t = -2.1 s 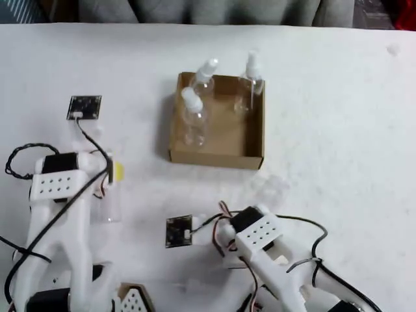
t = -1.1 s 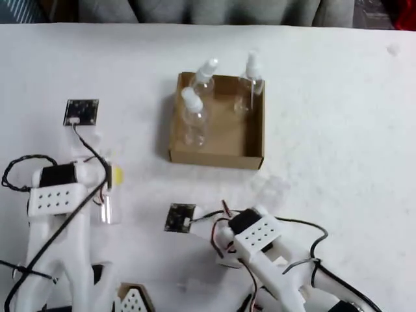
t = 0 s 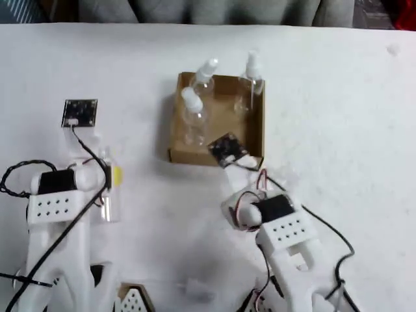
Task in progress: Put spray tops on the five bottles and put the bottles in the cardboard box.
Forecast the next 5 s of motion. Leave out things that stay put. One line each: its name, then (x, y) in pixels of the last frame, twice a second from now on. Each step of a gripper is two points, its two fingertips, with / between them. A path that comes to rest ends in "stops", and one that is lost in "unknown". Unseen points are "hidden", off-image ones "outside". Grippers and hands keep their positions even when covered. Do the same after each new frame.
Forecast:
clear plastic bottle: (108, 186) (108, 186) (108, 186) (108, 186) (108, 186) (108, 184) (110, 181) (116, 176) (122, 172) (121, 170) (120, 167)
white spray top: hidden hidden hidden (260, 170) (237, 132) (202, 98) (180, 81) (184, 67) (153, 57) (148, 44) (144, 31)
left gripper: (94, 172)/(118, 170) (94, 172)/(118, 170) (94, 172)/(118, 170) (94, 172)/(118, 170) (94, 173)/(119, 171) (95, 173)/(120, 171) (98, 171)/(123, 170) (103, 168)/(129, 168) (107, 165)/(135, 166) (104, 162)/(133, 163) (101, 160)/(132, 160)
right gripper: (235, 209)/(247, 201) (244, 192)/(257, 187) (249, 173)/(263, 170) (246, 171)/(261, 167) (223, 124)/(243, 120) (183, 90)/(206, 78) (157, 75)/(181, 55) (163, 58)/(186, 43) (132, 48)/(154, 34) (128, 35)/(150, 23) (125, 23)/(146, 12)

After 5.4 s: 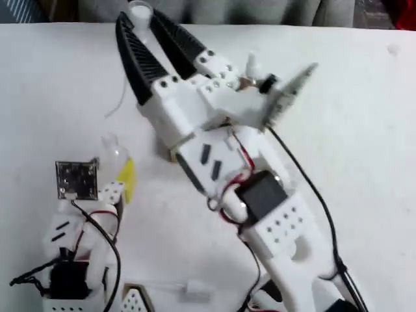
white spray top: (140, 21) (138, 14) (132, 18) (125, 25) (113, 39) (100, 58) (91, 67) (90, 60) (88, 58) (88, 64) (88, 64)
right gripper: (122, 12)/(143, 3) (122, 3)/(144, 1) (116, 7)/(139, 5) (109, 15)/(132, 11) (97, 29)/(119, 23) (82, 49)/(102, 39) (71, 58)/(91, 46) (70, 49)/(90, 38) (68, 49)/(88, 37) (69, 56)/(87, 44) (68, 55)/(87, 44)

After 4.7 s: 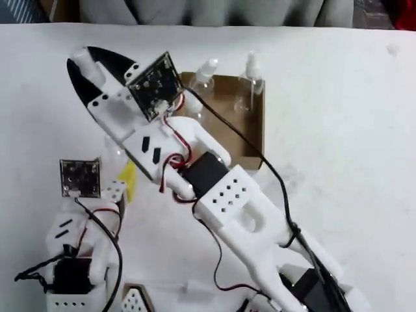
clear plastic bottle: (120, 166) (120, 166) (120, 166) (120, 166) (120, 166) (120, 166) (120, 166) (119, 166) (118, 166) (115, 166) (112, 165)
white spray top: (88, 67) (87, 62) (87, 61) (86, 59) (85, 61) (85, 66) (86, 69) (88, 76) (89, 83) (86, 88) (86, 99)
left gripper: (100, 157)/(133, 159) (100, 157)/(133, 159) (100, 157)/(133, 159) (100, 157)/(133, 159) (100, 157)/(133, 159) (100, 157)/(133, 159) (100, 157)/(132, 159) (99, 156)/(131, 159) (98, 156)/(130, 159) (97, 154)/(127, 160) (93, 153)/(123, 160)
right gripper: (69, 58)/(87, 46) (68, 53)/(87, 42) (67, 52)/(87, 41) (67, 50)/(86, 39) (66, 53)/(85, 42) (66, 58)/(85, 47) (67, 61)/(86, 50) (70, 69)/(88, 58) (72, 78)/(90, 67) (70, 86)/(88, 75) (71, 96)/(87, 86)

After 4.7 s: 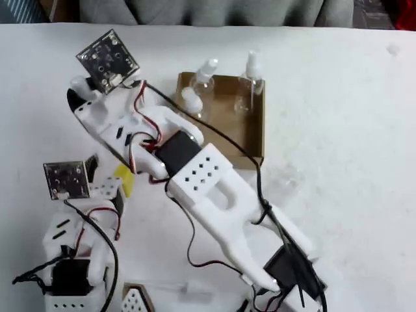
clear plastic bottle: (114, 166) (110, 164) (109, 168) (108, 163) (105, 161) (104, 157) (108, 141) (144, 132) (166, 135) (170, 136) (183, 148)
white spray top: (84, 90) (87, 105) hidden hidden (81, 121) (78, 121) (67, 109) (98, 95) (125, 93) (135, 89) (154, 103)
left gripper: (96, 153)/(125, 161) (91, 152)/(122, 160) (89, 155)/(120, 163) (88, 153)/(120, 158) (84, 153)/(115, 155) (83, 152)/(114, 147) (82, 137)/(113, 127) (115, 120)/(147, 116) (138, 120)/(170, 120) (143, 120)/(174, 118) (158, 134)/(192, 135)
right gripper: (69, 89)/(86, 78) (72, 101)/(88, 92) (72, 116)/(87, 107) (80, 104)/(93, 97) (83, 102)/(94, 95) (116, 126)/(129, 118) (178, 165)/(189, 159) (197, 181)/(204, 177) (163, 200)/(169, 195) (157, 190)/(163, 183) (160, 189)/(167, 182)

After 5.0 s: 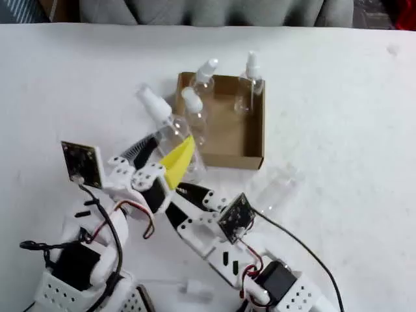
clear plastic bottle: (183, 148) (180, 150) (166, 135) (165, 123) (169, 122) (174, 124) (178, 125) (179, 129) (180, 129) (182, 128) (185, 126)
white spray top: (154, 103) (140, 128) (132, 118) (134, 100) (143, 95) (154, 94) (164, 92) (165, 97) (166, 97) (170, 96) (175, 94)
clear bottle with spray top: (194, 118) (194, 118) (194, 118) (194, 118) (194, 117) (194, 116) (194, 114) (194, 116) (194, 115) (195, 113) (195, 110)
clear plastic bottle: (276, 190) (276, 190) (276, 190) hidden hidden hidden (267, 203) stops
left gripper: (158, 134)/(192, 135) (148, 141)/(187, 146) (136, 129)/(172, 130) (136, 113)/(171, 117) (143, 110)/(177, 115) (152, 110)/(184, 115) (160, 111)/(190, 115) (161, 116)/(191, 120) (161, 116)/(192, 120) (165, 115)/(195, 119) (168, 114)/(198, 118)
right gripper: (160, 189)/(167, 182) (165, 187)/(172, 180) (168, 187)/(173, 182) (235, 168)/(245, 164) (268, 166)/(279, 164) (293, 168)/(304, 168) (313, 170)/(323, 171) stops

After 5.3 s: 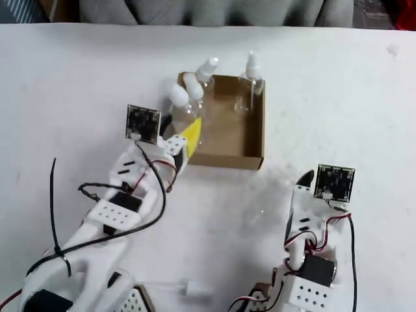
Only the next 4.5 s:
clear plastic bottle: (187, 125) (187, 125) (188, 125) (189, 128) (188, 131) (191, 133) (195, 135) stops
white spray top: (177, 93) (177, 92) (179, 91) (180, 94) (180, 99) (185, 105) (194, 112) (199, 117) stops
left gripper: (170, 114)/(200, 118) (170, 113)/(200, 116) (172, 113)/(201, 117) (173, 118)/(201, 122) (173, 122)/(200, 126) (173, 124)/(203, 130) (172, 127)/(208, 135) (172, 130)/(210, 139) (168, 142)/(206, 152) (155, 160)/(195, 171)

